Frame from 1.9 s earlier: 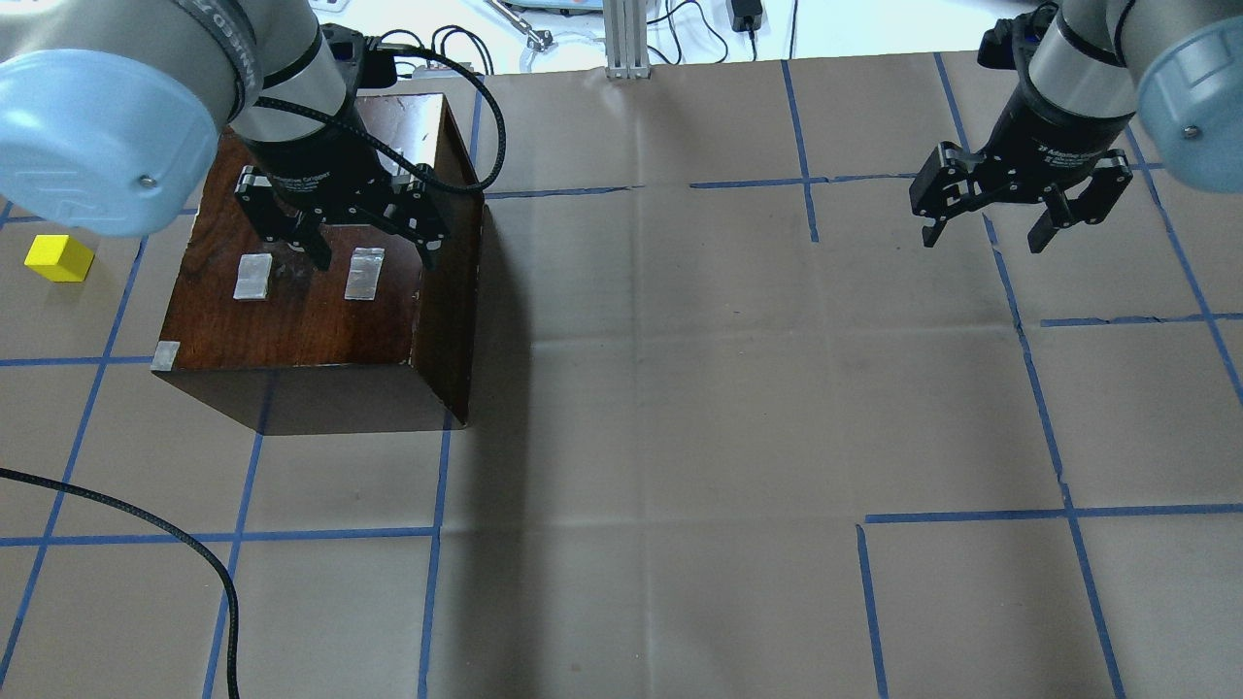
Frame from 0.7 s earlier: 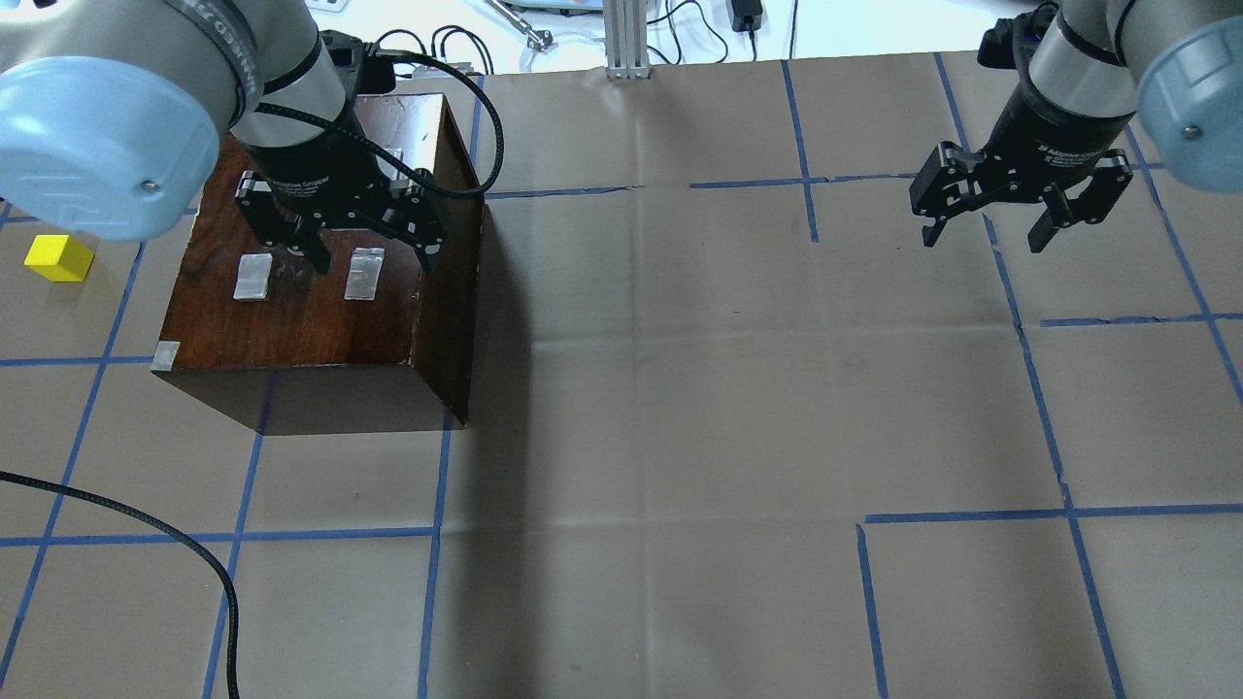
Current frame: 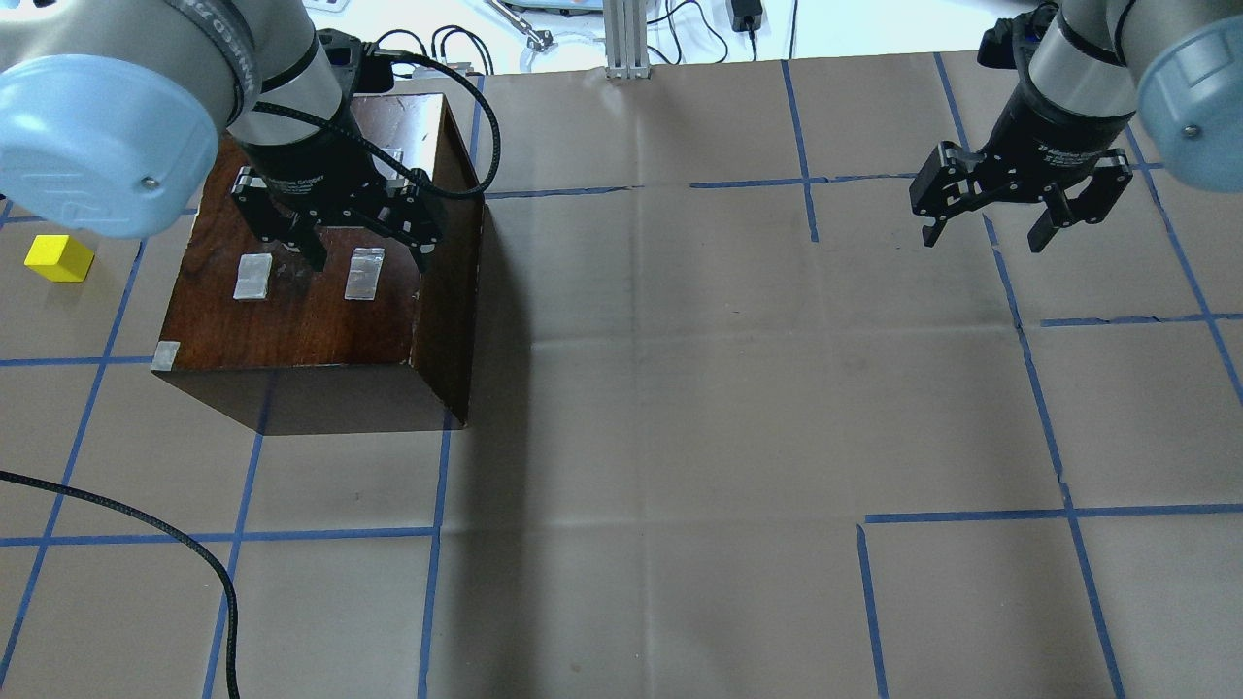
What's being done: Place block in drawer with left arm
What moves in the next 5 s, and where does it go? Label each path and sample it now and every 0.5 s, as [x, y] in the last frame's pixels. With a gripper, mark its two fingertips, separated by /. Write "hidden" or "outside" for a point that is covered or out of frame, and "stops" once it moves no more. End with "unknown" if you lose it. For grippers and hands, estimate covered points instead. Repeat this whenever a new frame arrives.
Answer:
robot's left gripper: [327, 262]/[423, 262] [275, 246]/[369, 249] [128, 236]/[220, 236] outside/[83, 242] outside/[54, 266] [57, 264]/[109, 254] [113, 244]/[153, 227] [143, 248]/[181, 228] [157, 252]/[196, 230] [170, 254]/[208, 233] [173, 259]/[213, 240]

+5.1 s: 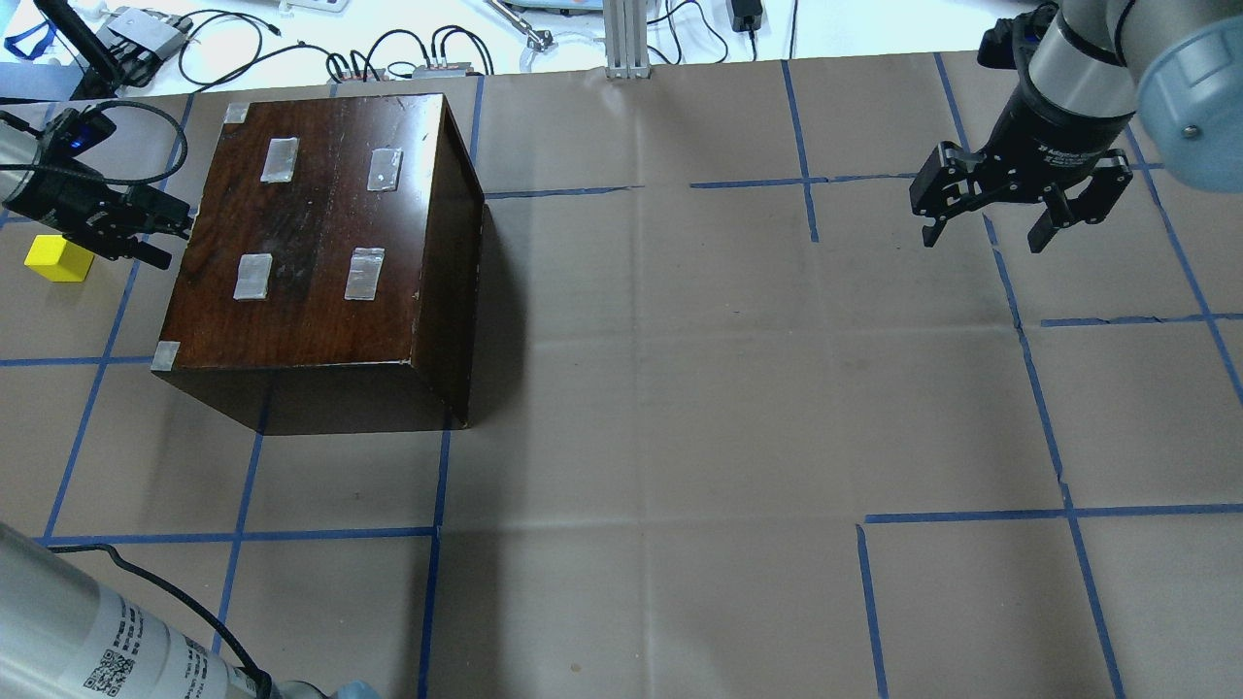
light wooden drawer: hidden hidden [270, 262] [259, 263] [236, 264] [209, 266] [199, 267] stops
robot's left gripper: [173, 261]/[214, 242] [162, 268]/[206, 251] [130, 272]/[181, 260] [109, 266]/[162, 257] [79, 268]/[134, 260] [38, 271]/[97, 266] [24, 273]/[83, 270] [3, 267]/[65, 264] outside/[41, 236] [1, 234]/[61, 234] [34, 255]/[90, 254]

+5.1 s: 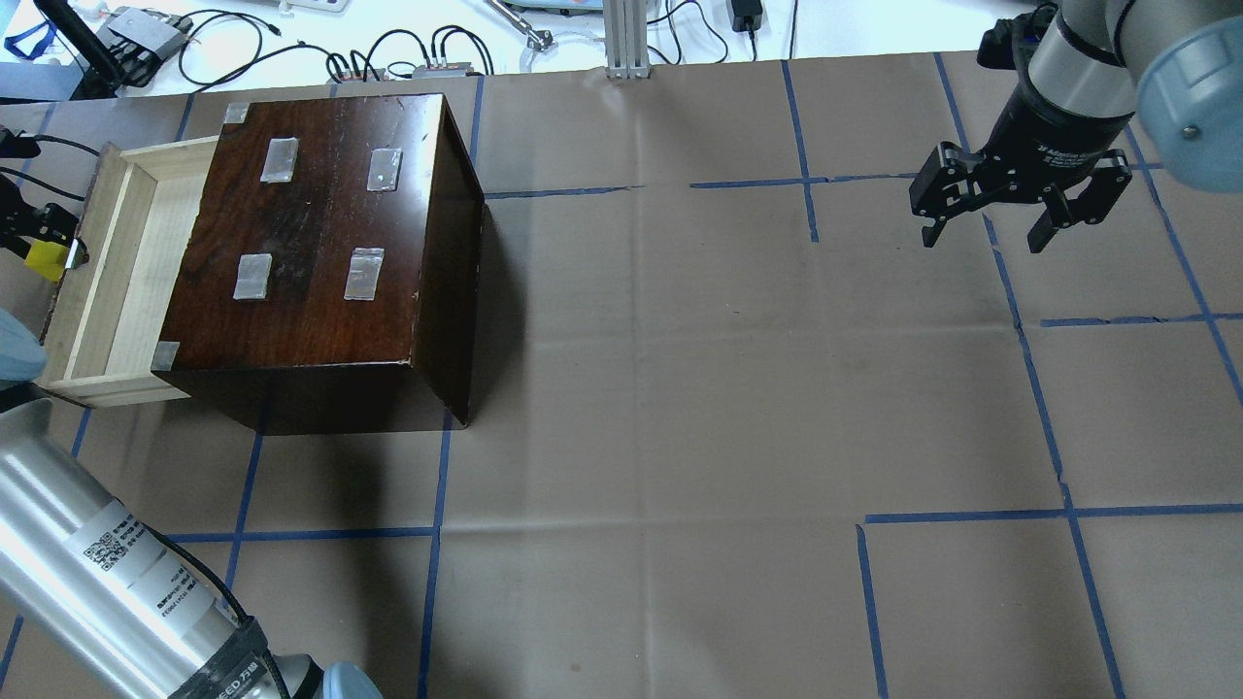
yellow block: [54, 258] [44, 260] hidden [4, 225] [52, 245] [123, 274] [145, 279] stops
robot's left gripper: [38, 258]/[94, 258] [44, 268]/[78, 268] outside outside [89, 274]/[132, 272] [146, 291]/[185, 288] [136, 281]/[189, 277] [76, 242]/[152, 237] [126, 215]/[215, 208] [278, 232]/[374, 226] [304, 257]/[401, 253]

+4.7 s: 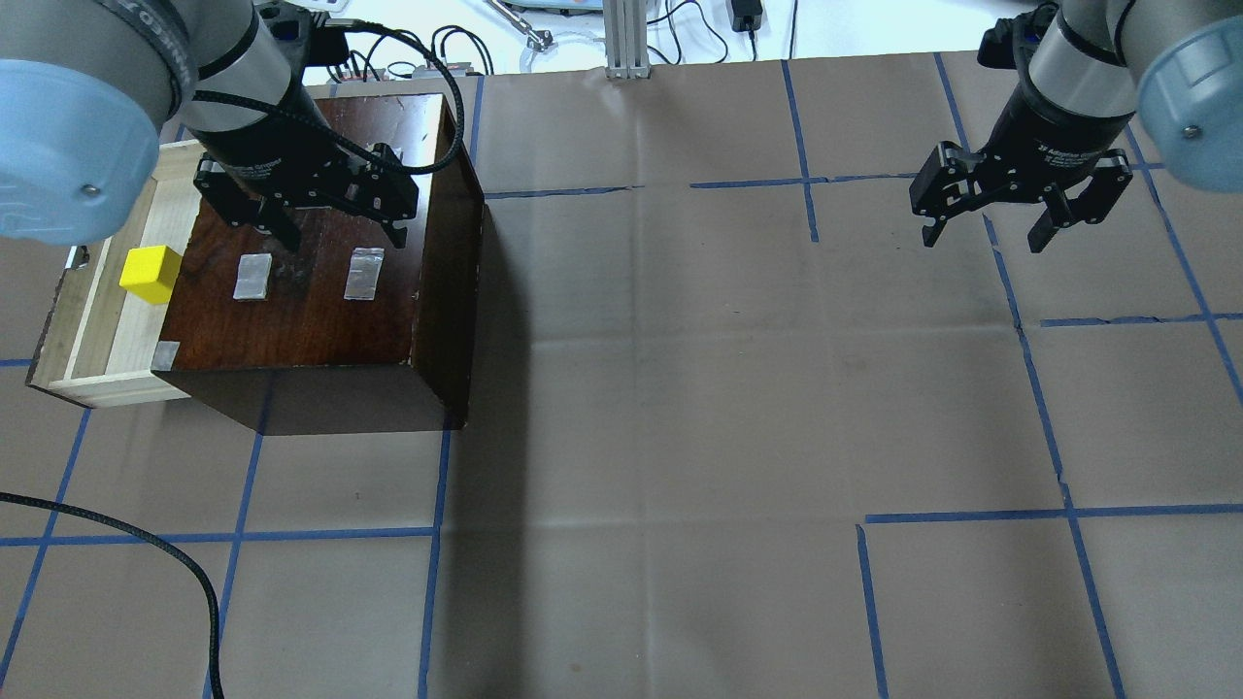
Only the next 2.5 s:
robot's left gripper: [301, 243]/[398, 238] [302, 258]/[400, 254] [305, 252]/[402, 248] [320, 255]/[416, 249] stops

